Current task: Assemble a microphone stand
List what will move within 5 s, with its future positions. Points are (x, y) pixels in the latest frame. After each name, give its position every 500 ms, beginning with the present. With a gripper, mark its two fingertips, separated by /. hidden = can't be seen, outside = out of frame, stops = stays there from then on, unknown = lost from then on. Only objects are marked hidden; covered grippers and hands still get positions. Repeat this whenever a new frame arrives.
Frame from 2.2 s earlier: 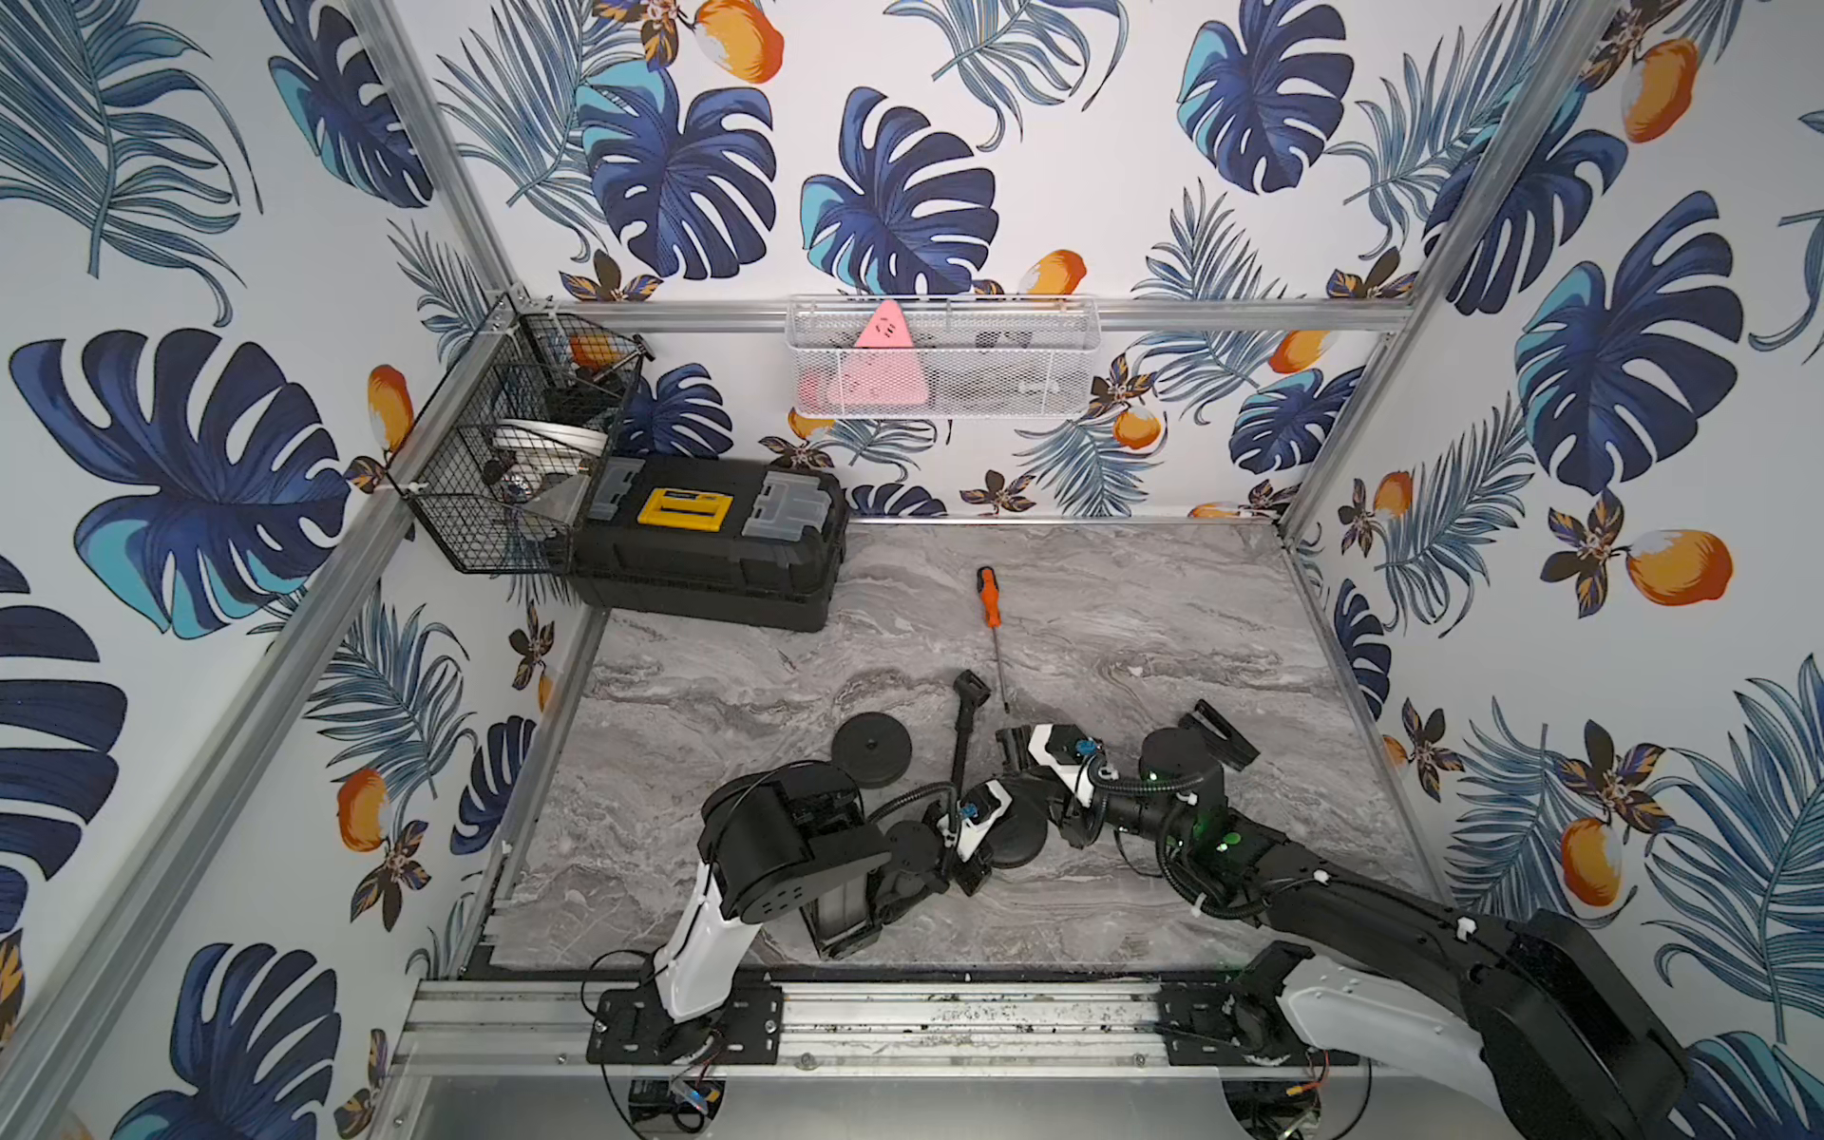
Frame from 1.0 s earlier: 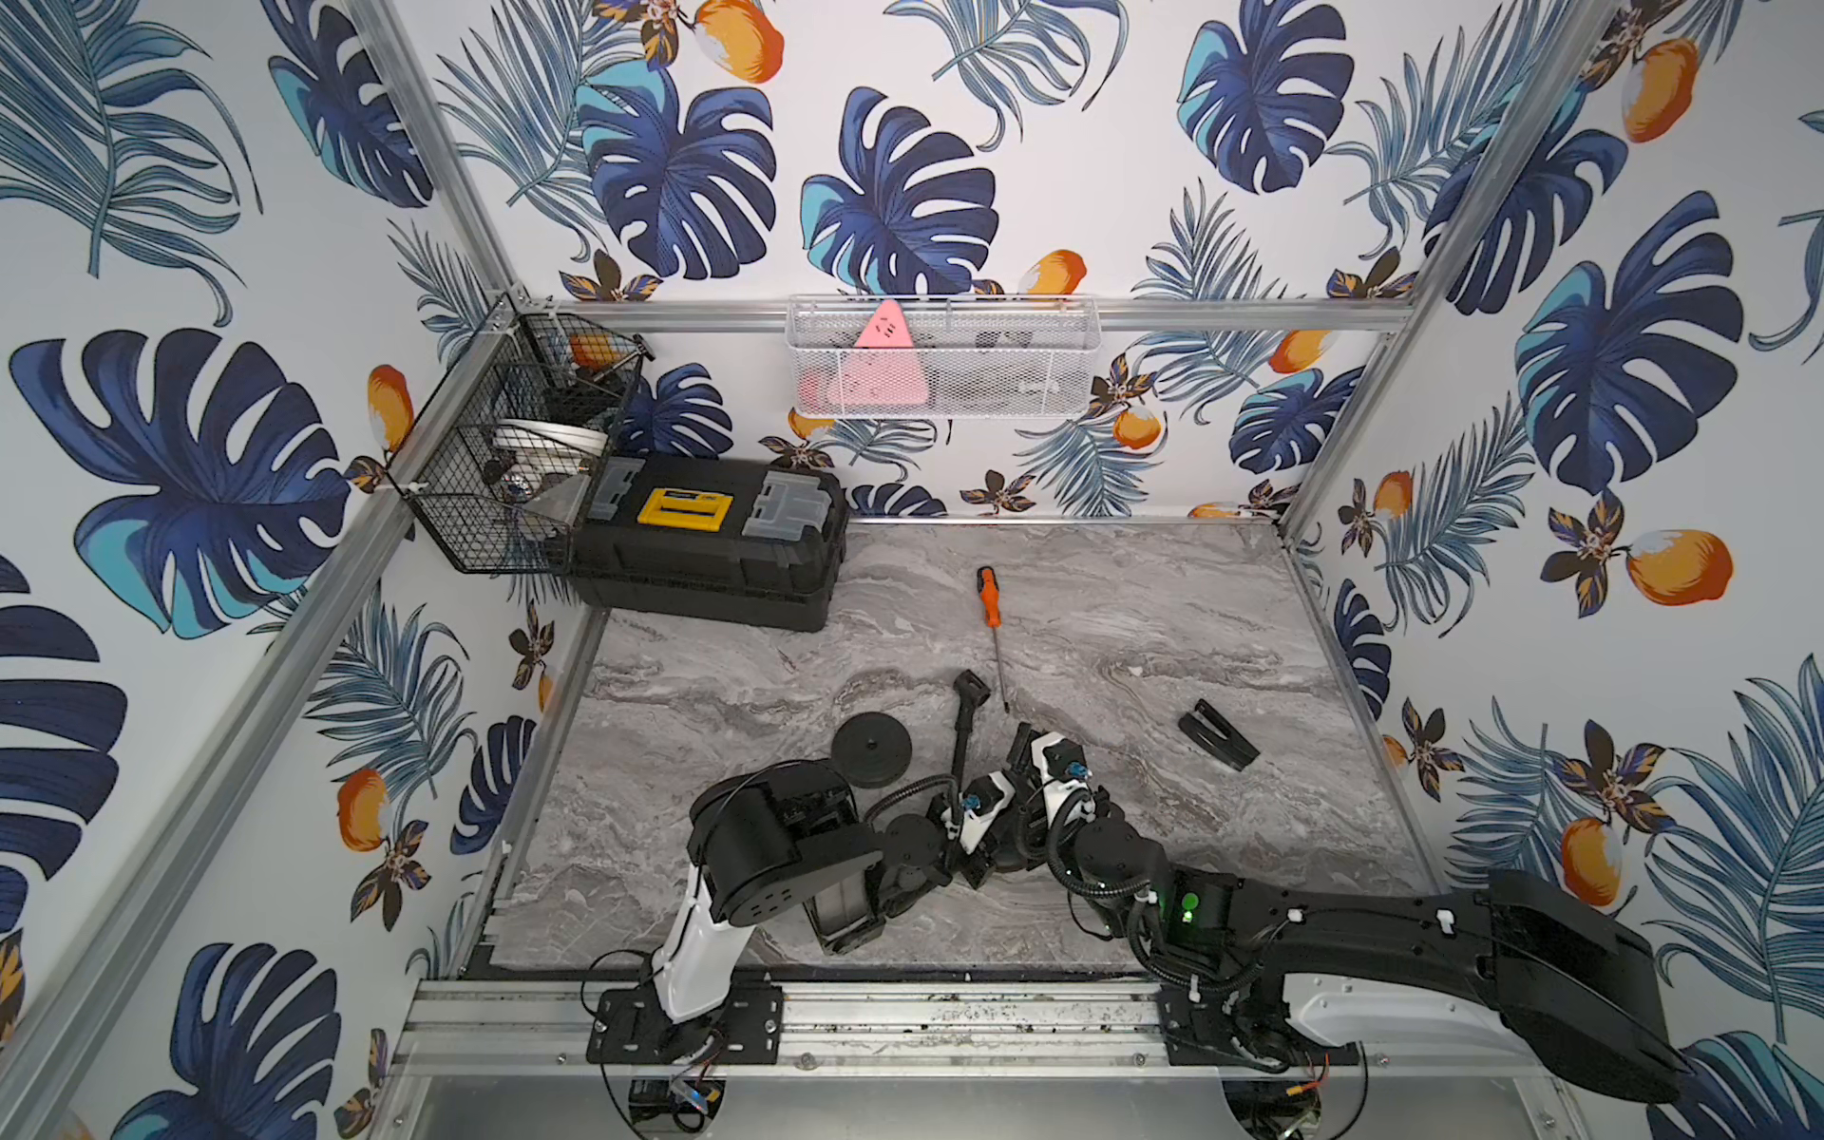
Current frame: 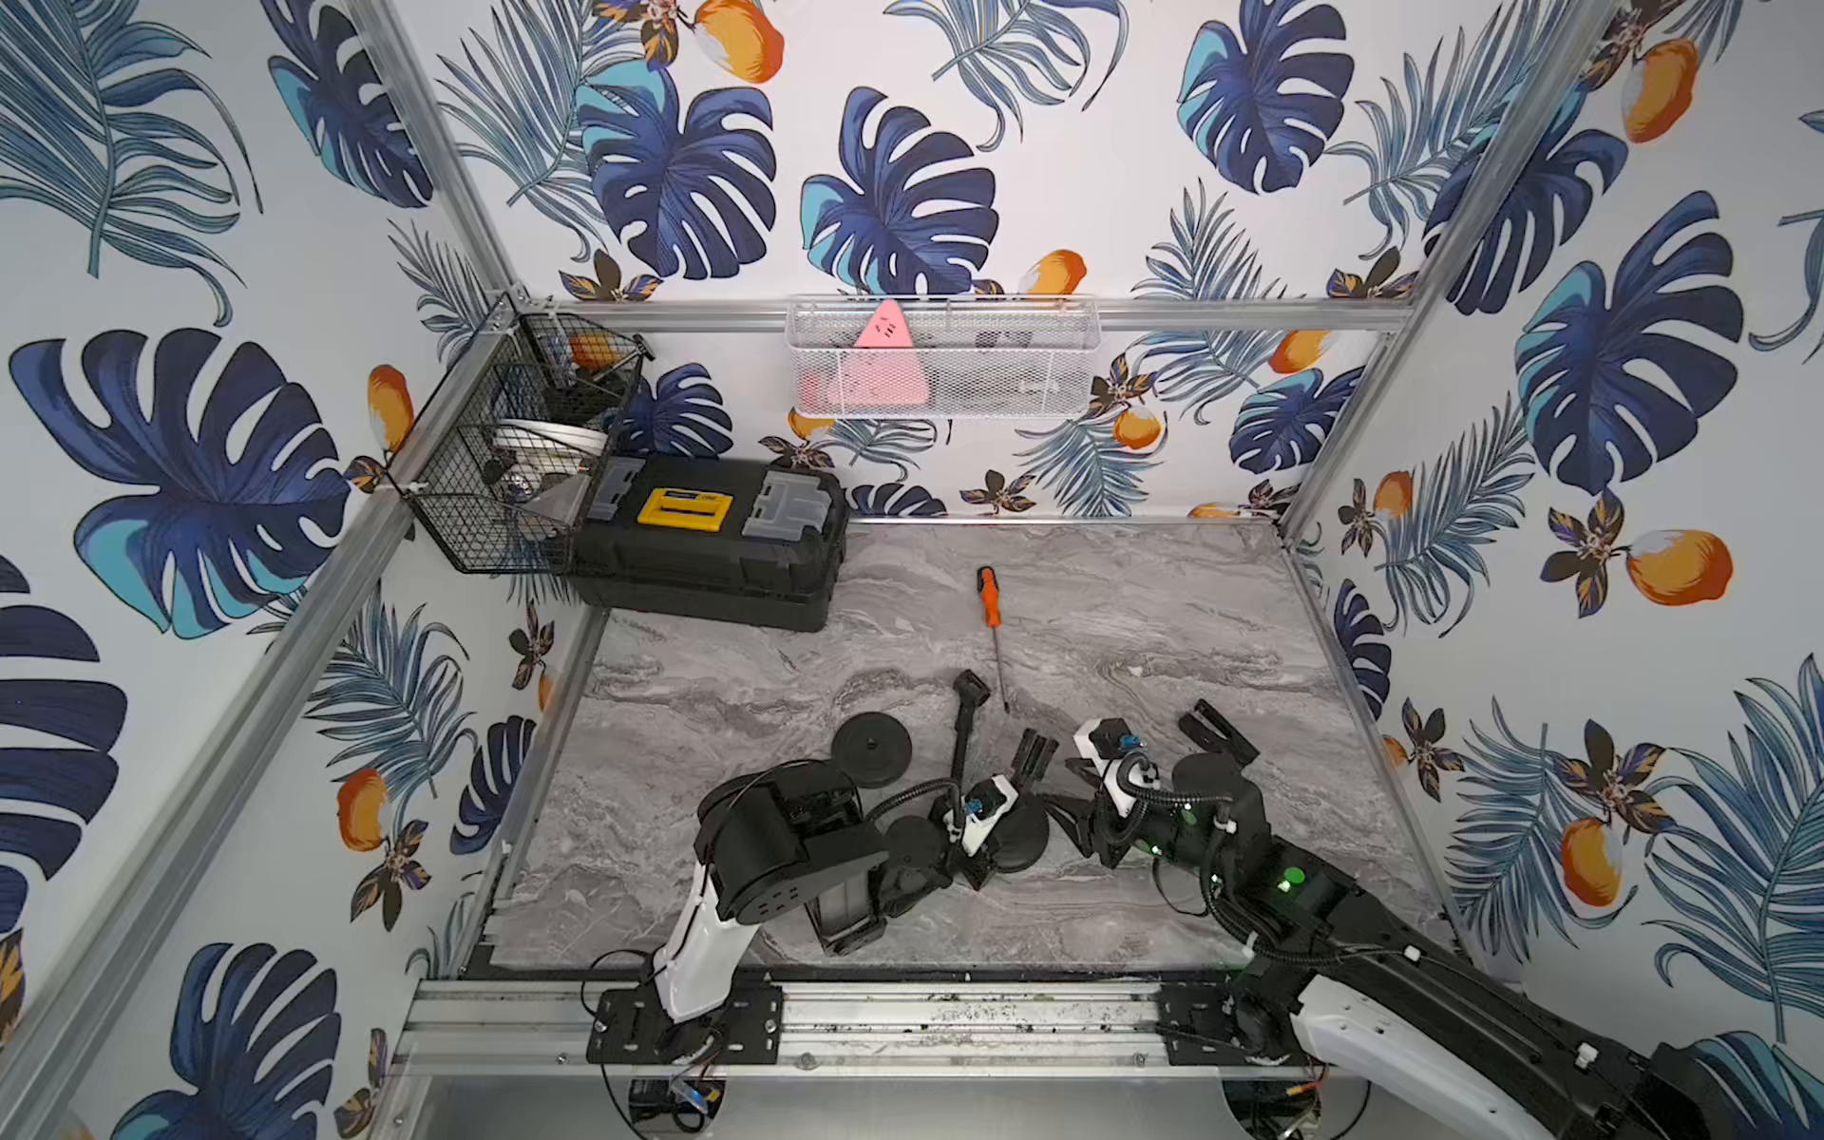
robot's right gripper: (1039, 797)/(1067, 766) (1028, 800)/(1036, 765) (1021, 796)/(1024, 768) (1016, 780)/(1017, 770) (1011, 796)/(1013, 782) (1002, 796)/(1011, 783) (1002, 795)/(1015, 785) (1003, 822)/(1036, 789) (1033, 796)/(1056, 767) (1018, 811)/(1026, 774) (1011, 797)/(1016, 767)

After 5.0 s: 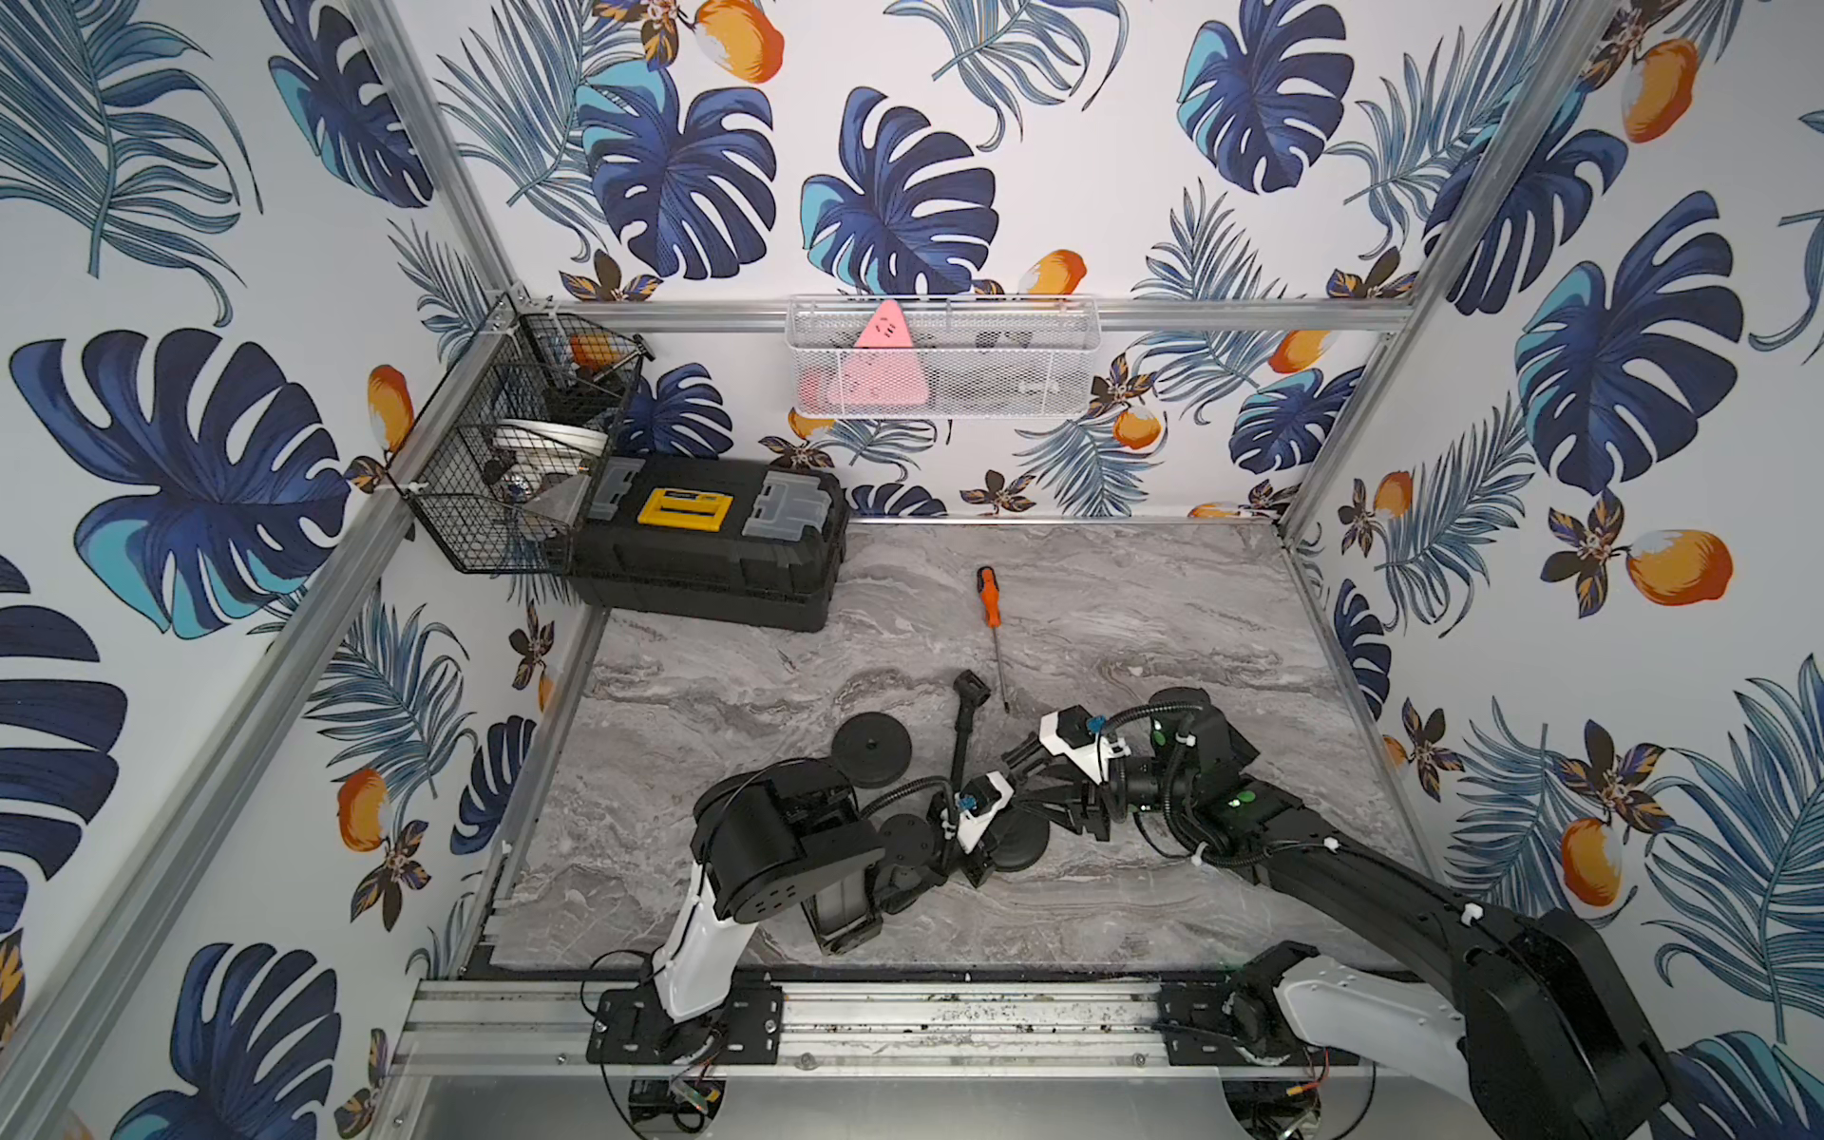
robot's right gripper: (1011, 798)/(1016, 767) (1013, 777)/(1013, 771) (1016, 798)/(1019, 784) (1002, 794)/(1011, 781) (990, 783)/(1003, 774) (989, 792)/(1016, 773) (1020, 793)/(1053, 759) (1030, 799)/(1052, 764) (1034, 801)/(1052, 764) (1031, 800)/(1045, 766) (1015, 797)/(1024, 755)

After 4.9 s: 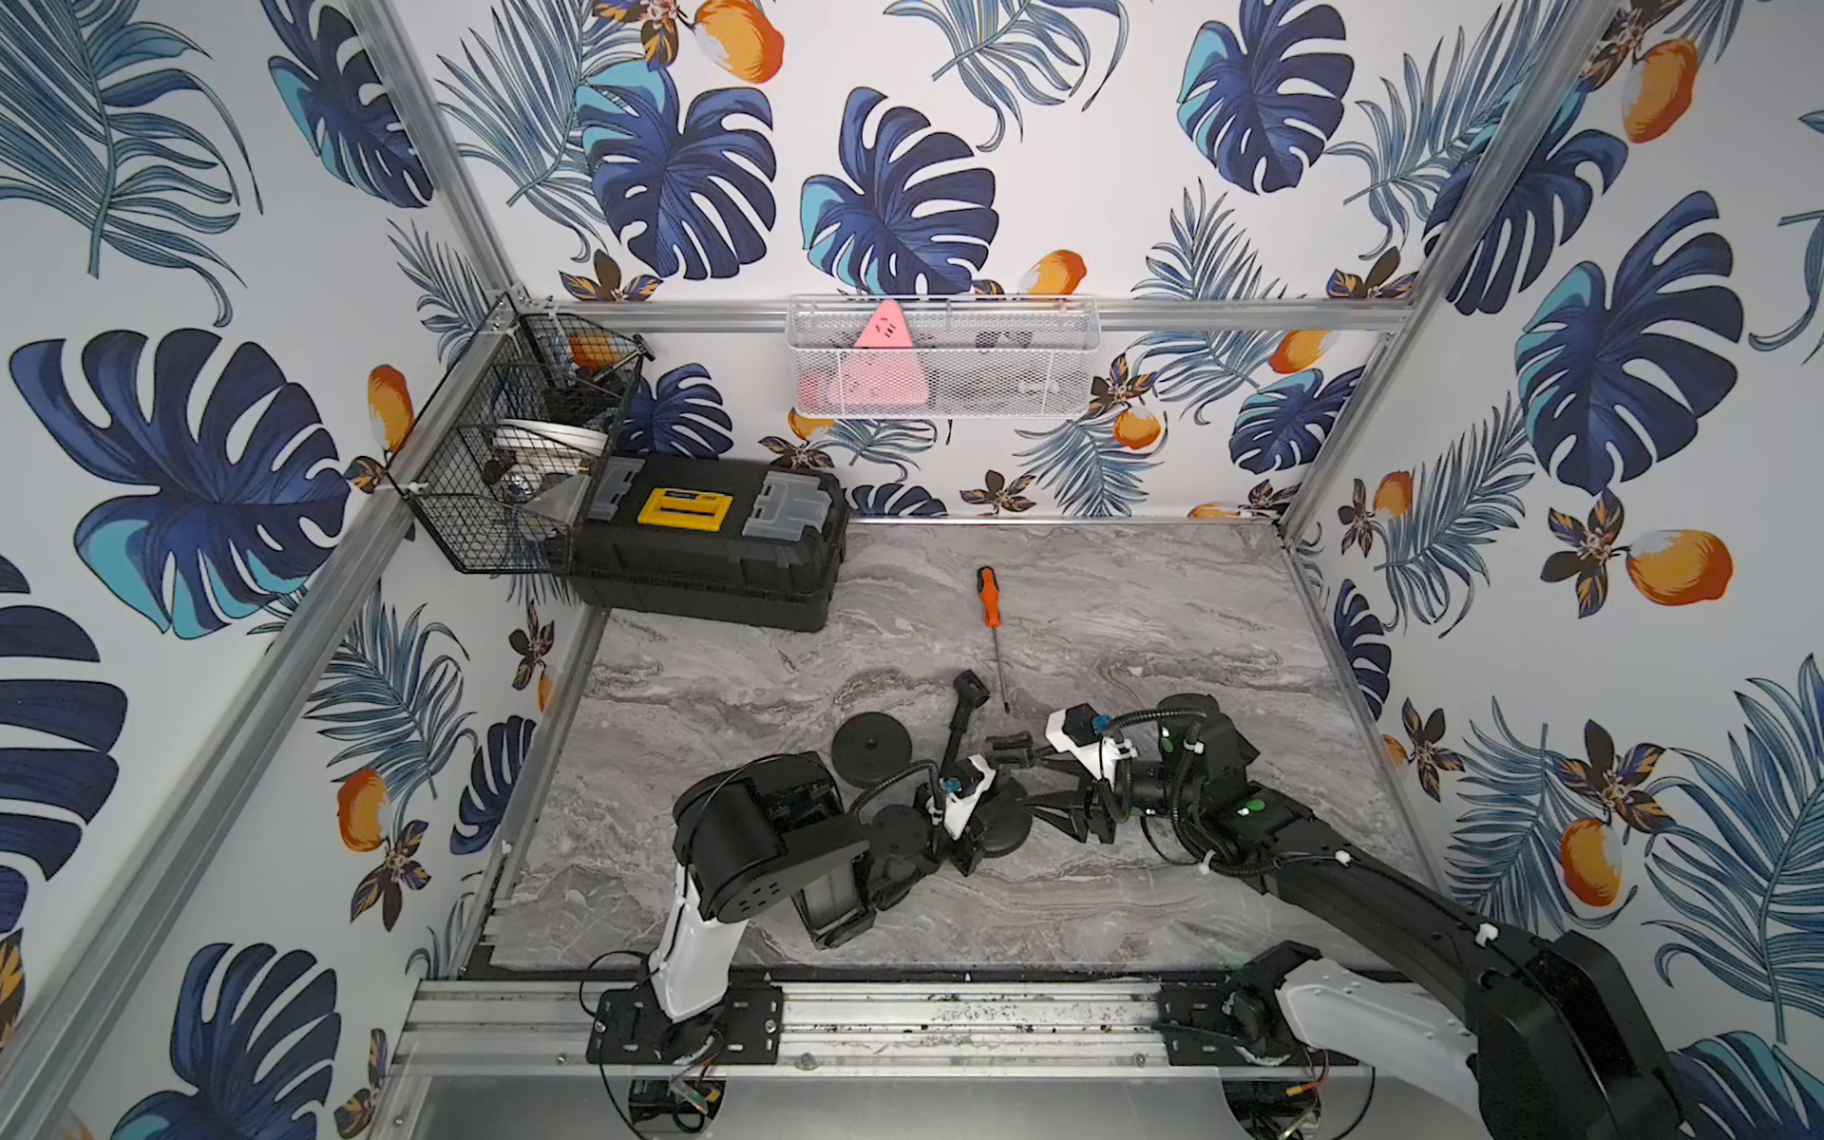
robot's right gripper: (1017, 801)/(1028, 759) (1001, 778)/(1008, 743) (997, 776)/(998, 757) (998, 774)/(998, 764) (978, 780)/(982, 767) (973, 786)/(981, 775) (971, 782)/(981, 772) (975, 782)/(985, 773) (966, 809)/(1000, 775) (1012, 799)/(1037, 764) (1003, 791)/(1008, 749)

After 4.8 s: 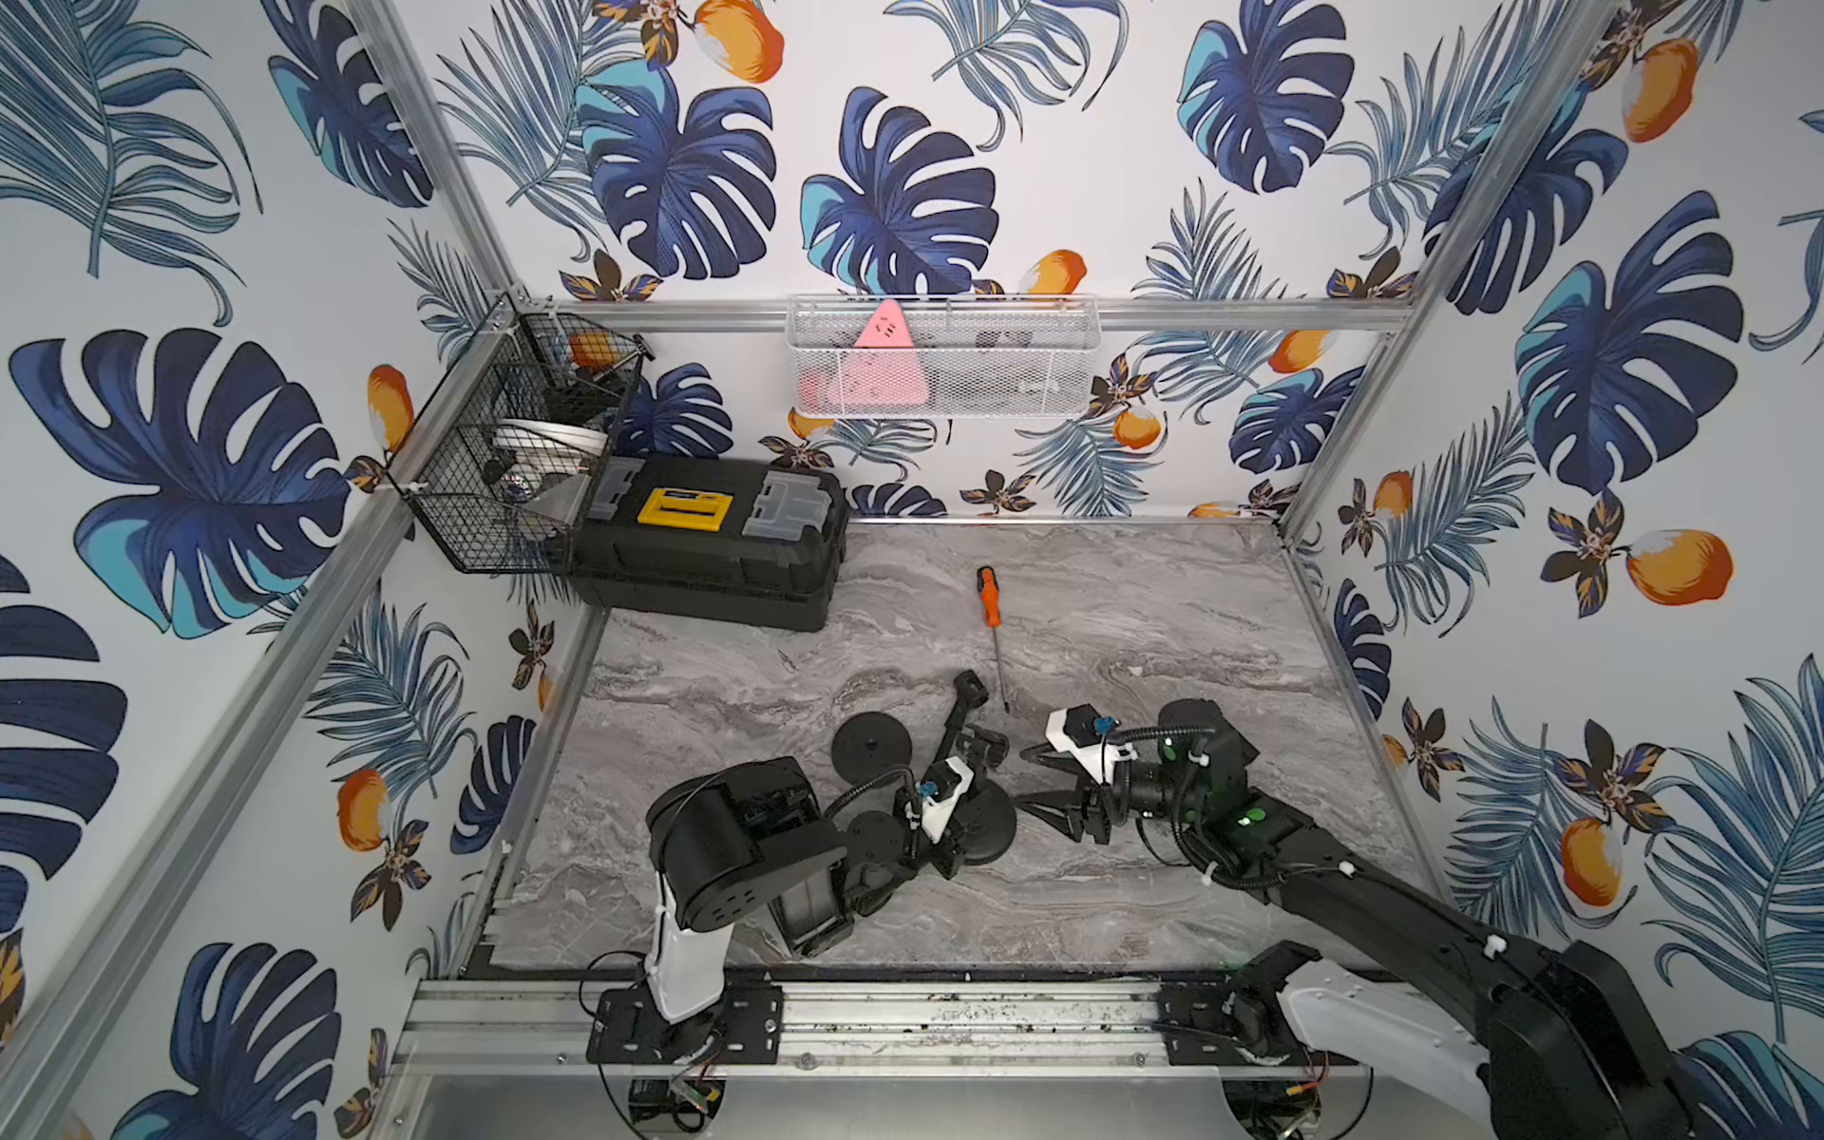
robot's right gripper: (1012, 798)/(1023, 756) (989, 782)/(987, 741) (977, 783)/(973, 752) (970, 773)/(968, 757) (971, 795)/(970, 778) (966, 794)/(970, 777) (969, 793)/(978, 777) (966, 782)/(977, 769) (958, 819)/(1008, 760) (998, 814)/(1033, 754) (1003, 786)/(1010, 741)

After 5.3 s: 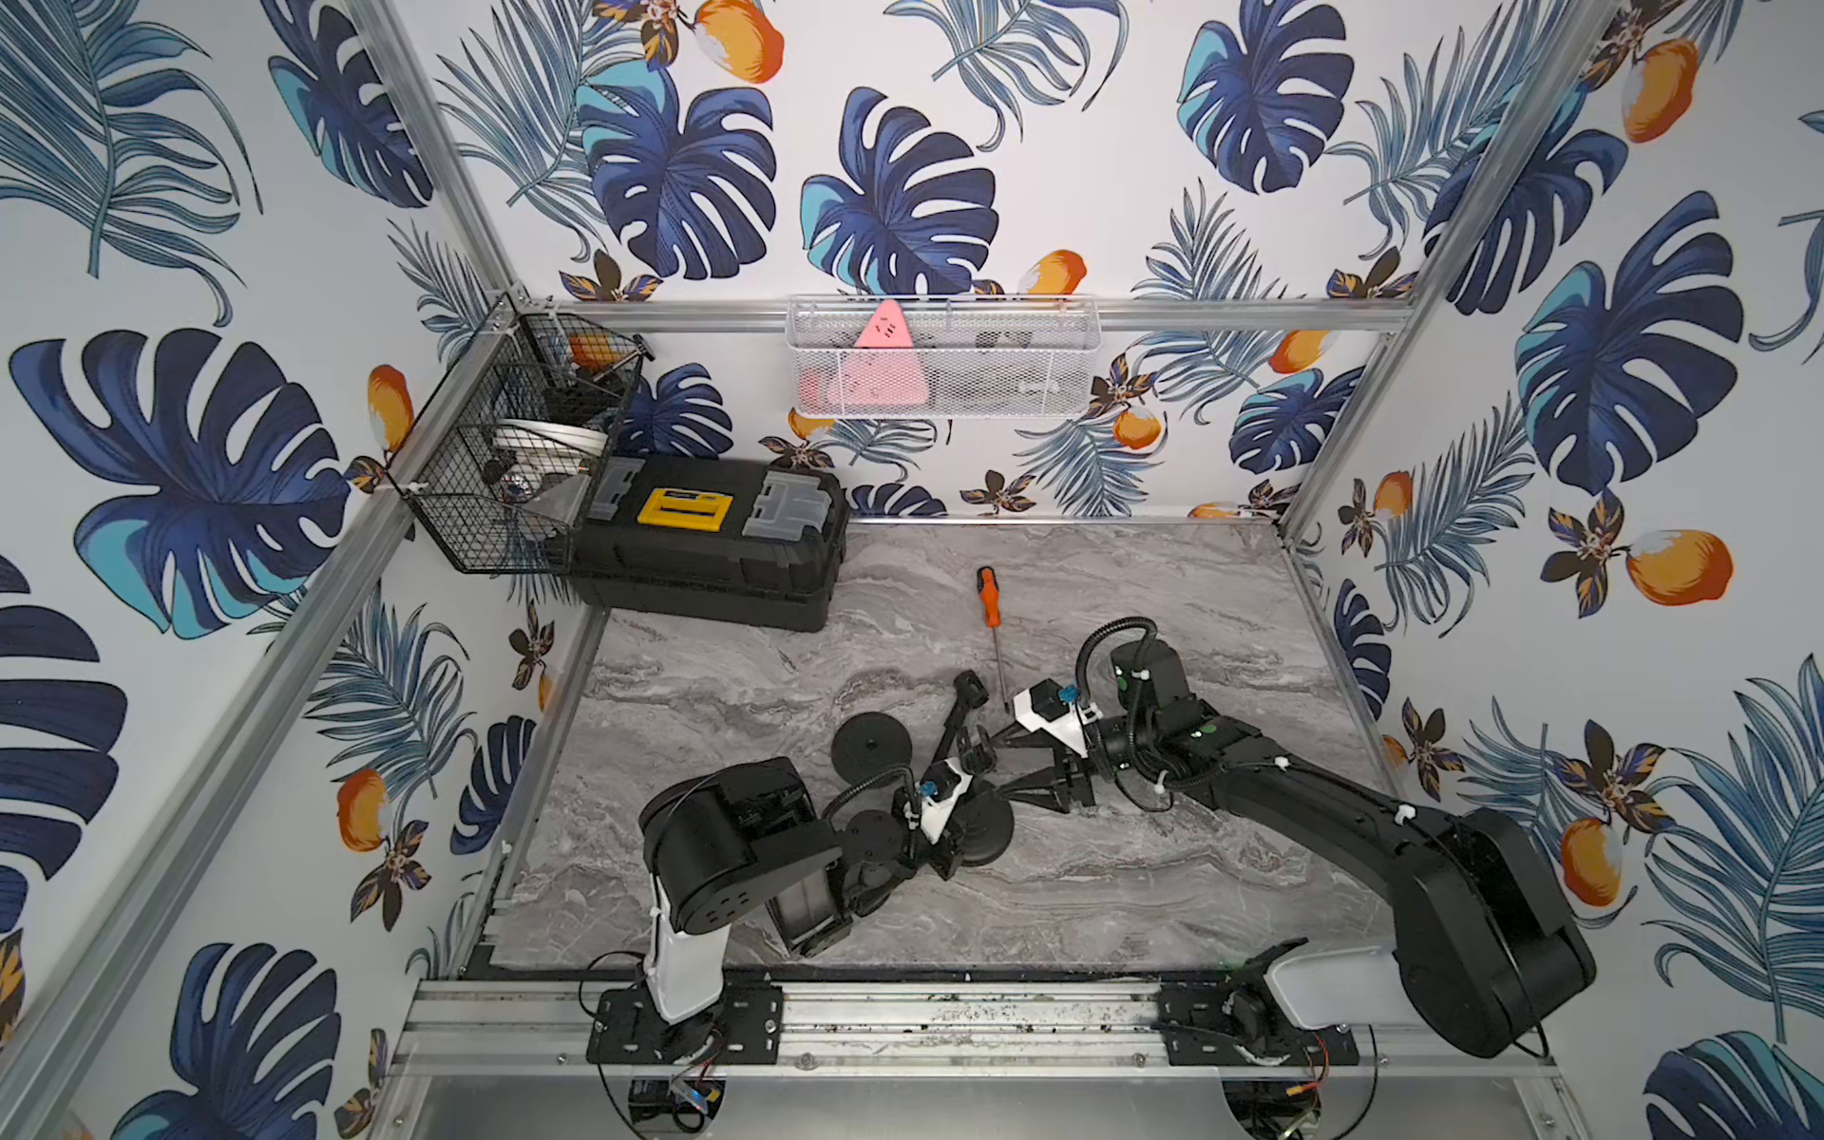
robot's right gripper: (995, 790)/(991, 743) (979, 782)/(972, 743) (971, 785)/(964, 759) (969, 785)/(965, 768) (967, 797)/(965, 779) (964, 793)/(971, 776) (955, 778)/(968, 765) (959, 805)/(998, 764) (998, 776)/(1018, 737) (975, 780)/(977, 737) (967, 774)/(963, 743)

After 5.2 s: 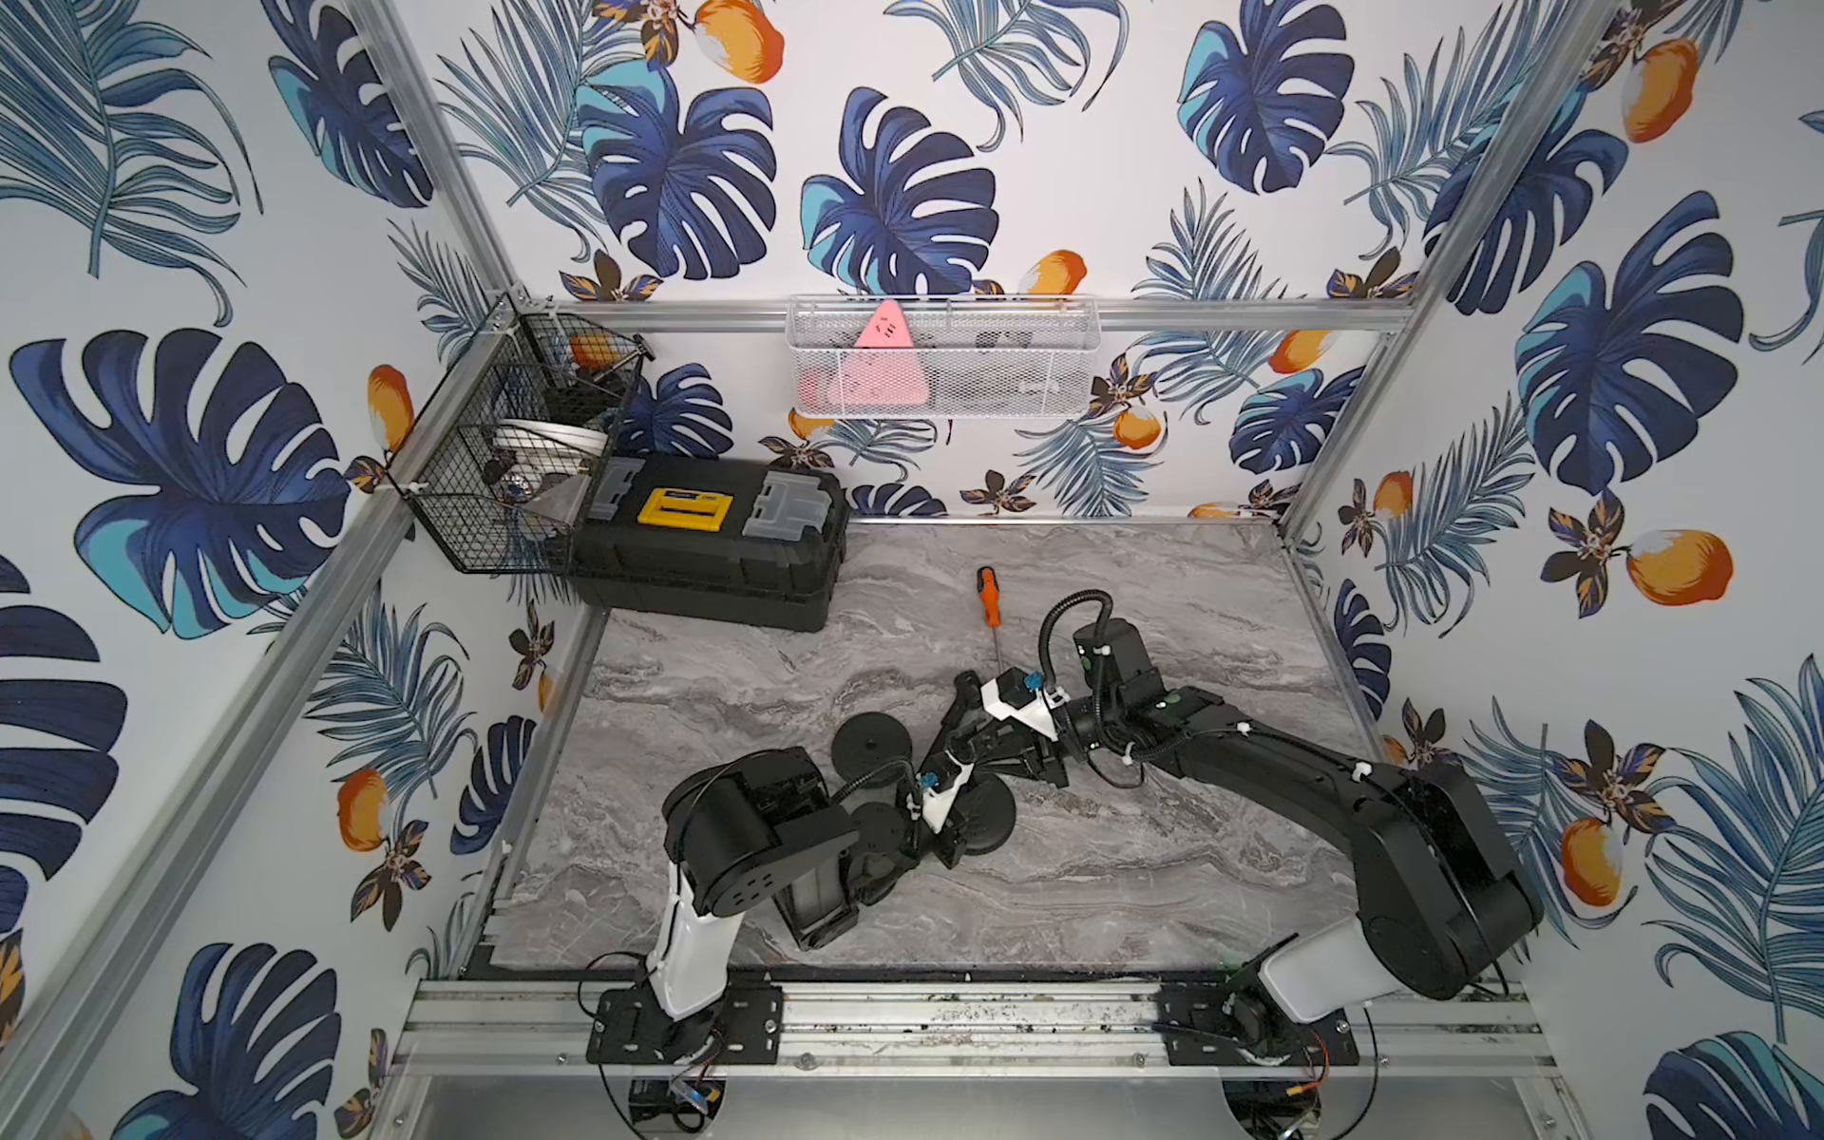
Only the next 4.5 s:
robot's right gripper: (967, 766)/(965, 749) (971, 774)/(969, 759) (958, 775)/(963, 760) (952, 765)/(963, 754) (955, 761)/(973, 747) (980, 785)/(1013, 748) (994, 765)/(1003, 724) (982, 771)/(977, 729) (965, 767)/(959, 733) (960, 757)/(958, 744)

